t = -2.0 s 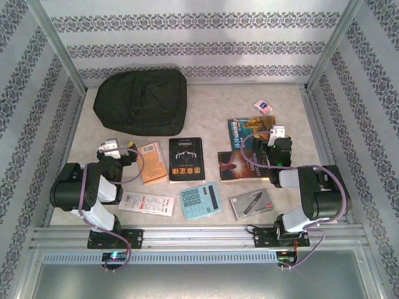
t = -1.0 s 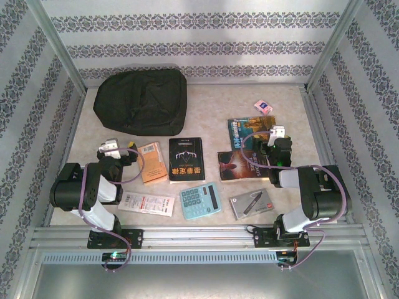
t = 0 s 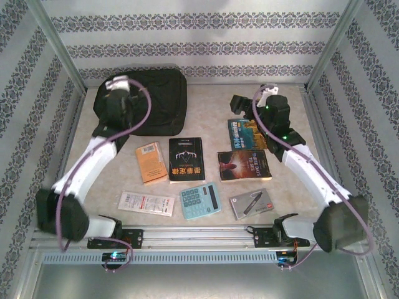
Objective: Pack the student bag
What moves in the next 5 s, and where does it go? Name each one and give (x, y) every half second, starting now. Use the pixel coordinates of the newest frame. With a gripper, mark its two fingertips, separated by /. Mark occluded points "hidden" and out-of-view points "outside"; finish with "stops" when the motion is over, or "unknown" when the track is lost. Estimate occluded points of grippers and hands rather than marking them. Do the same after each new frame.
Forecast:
black backpack: (142, 103) (142, 103) (142, 103) (142, 103) (140, 98) (143, 90) (172, 120) (175, 124) (178, 127) (179, 125) (178, 122)
robot's left gripper: (116, 96)/(141, 92) (132, 99)/(152, 98) (126, 102)/(140, 99) (137, 103)/(138, 103) (134, 97)/(135, 97) (132, 81)/(132, 80) (165, 120)/(165, 120) (171, 122)/(171, 121) (177, 123)/(177, 122) (178, 128)/(182, 122) (176, 142)/(182, 138)
robot's right gripper: (235, 97)/(255, 101) (215, 116)/(232, 119) (209, 123)/(225, 124) (204, 125)/(217, 126) (202, 123)/(216, 124) (203, 123)/(218, 125) (203, 122)/(215, 129) (204, 129)/(212, 141) (192, 142)/(198, 153) (197, 141)/(197, 141) (195, 134)/(195, 135)

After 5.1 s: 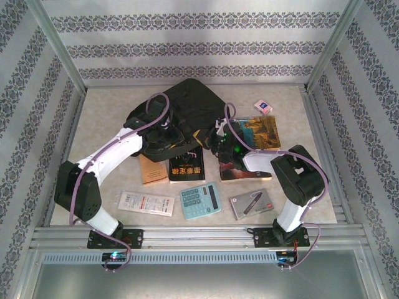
black backpack: (178, 121) (177, 122) (176, 122) (176, 123) (175, 123) (175, 123) (179, 122) (183, 121) (186, 116) stops
robot's left gripper: (176, 143)/(181, 140) (176, 144)/(180, 142) (175, 141)/(180, 139) (178, 141)/(186, 138) (178, 143)/(184, 140) (181, 142)/(181, 142) (174, 142)/(175, 142) (167, 143)/(167, 143) (157, 142)/(158, 142) (167, 140)/(167, 140) (176, 141)/(177, 141)
robot's right gripper: (194, 135)/(194, 135) (192, 138)/(192, 138) (193, 139)/(193, 139) (193, 139)/(193, 139) (193, 139)/(193, 139) (193, 140)/(193, 140) (196, 139)/(196, 139) (201, 138)/(201, 138) (206, 131)/(206, 131) (208, 125)/(216, 132) (196, 134)/(204, 144)

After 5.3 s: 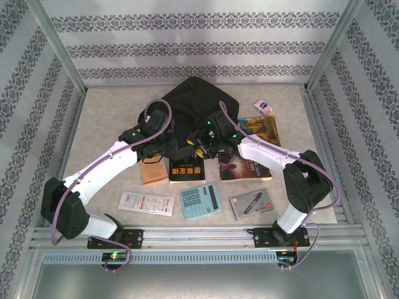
robot's left gripper: (174, 143)/(174, 143) (171, 142)/(171, 142) (167, 145)/(167, 145) (156, 141)/(156, 141) (151, 137)/(151, 137) (154, 136)/(154, 135) (175, 146)/(176, 145) (189, 143)/(189, 143) (188, 143)/(188, 143) (179, 147)/(179, 147) (170, 146)/(171, 146)
robot's right gripper: (190, 142)/(197, 151) (194, 146)/(194, 146) (196, 146)/(196, 146) (198, 145)/(198, 146) (204, 139)/(204, 139) (203, 126)/(203, 126) (220, 124)/(228, 129) (208, 137)/(216, 146) (202, 145)/(208, 153) (206, 150)/(206, 150) (208, 150)/(208, 150)

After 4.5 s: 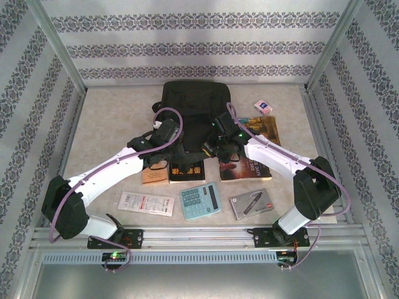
black backpack: (195, 121) (195, 120) (195, 119) (195, 119) (203, 121) stops
robot's left gripper: (179, 147)/(180, 147) (171, 146)/(171, 146) (159, 141)/(159, 141) (171, 139)/(171, 139) (194, 135)/(195, 134) (209, 149)/(209, 148) (206, 151)/(206, 150) (205, 151)/(205, 151) (195, 151)/(195, 151) (183, 146)/(183, 146) (178, 138)/(178, 138)
robot's right gripper: (206, 150)/(206, 150) (208, 150)/(208, 150) (211, 146)/(211, 146) (220, 136)/(228, 142) (227, 131)/(235, 140) (227, 146)/(235, 157) (220, 149)/(226, 157) (220, 156)/(221, 158) (222, 156)/(222, 156) stops

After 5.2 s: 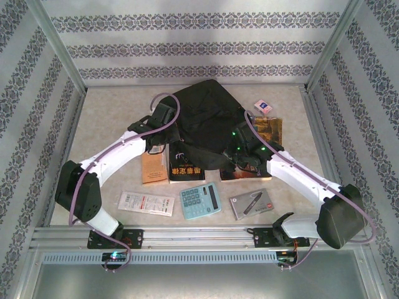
black backpack: (204, 124) (189, 118) (174, 112) (158, 106) (161, 107) (157, 115) (154, 125) (154, 132) (155, 138) stops
robot's left gripper: (174, 134)/(174, 134) (168, 126)/(169, 126) (150, 123)/(153, 122) (131, 127)/(145, 121) (137, 130)/(151, 126) (127, 120)/(141, 117) (134, 123)/(147, 121) (164, 135)/(177, 135) (177, 140)/(191, 141) (180, 144)/(196, 146) (184, 151)/(188, 152)
robot's right gripper: (226, 153)/(226, 153) (224, 151)/(224, 151) (209, 135)/(209, 135) (189, 119)/(189, 119) (193, 123)/(193, 123) (168, 113)/(168, 113) (186, 152)/(191, 152) (209, 133)/(220, 138) (205, 137)/(207, 139) (204, 135)/(204, 135) (204, 135)/(204, 135)

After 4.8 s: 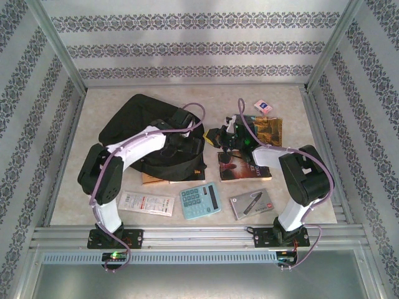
black backpack: (154, 139) (152, 138) (153, 137) (154, 136) (160, 141) (163, 140) (163, 140) (163, 140) (163, 141) (161, 136) (161, 135)
robot's left gripper: (181, 147)/(197, 149) (182, 149)/(183, 149) (167, 130)/(168, 130) (179, 128)/(180, 128) (175, 125)/(184, 124) (169, 121)/(183, 121) (172, 125)/(184, 126) (171, 132)/(184, 133) (175, 130)/(176, 130) (167, 113)/(168, 113) (167, 110)/(167, 110)
robot's right gripper: (204, 136)/(204, 136) (206, 136)/(206, 136) (208, 140)/(208, 140) (207, 122)/(208, 123) (186, 129)/(186, 129) (179, 121)/(179, 121) (179, 122)/(179, 122) (178, 121)/(178, 121) (183, 120)/(183, 120) (203, 125)/(210, 127) (211, 184)/(221, 184)

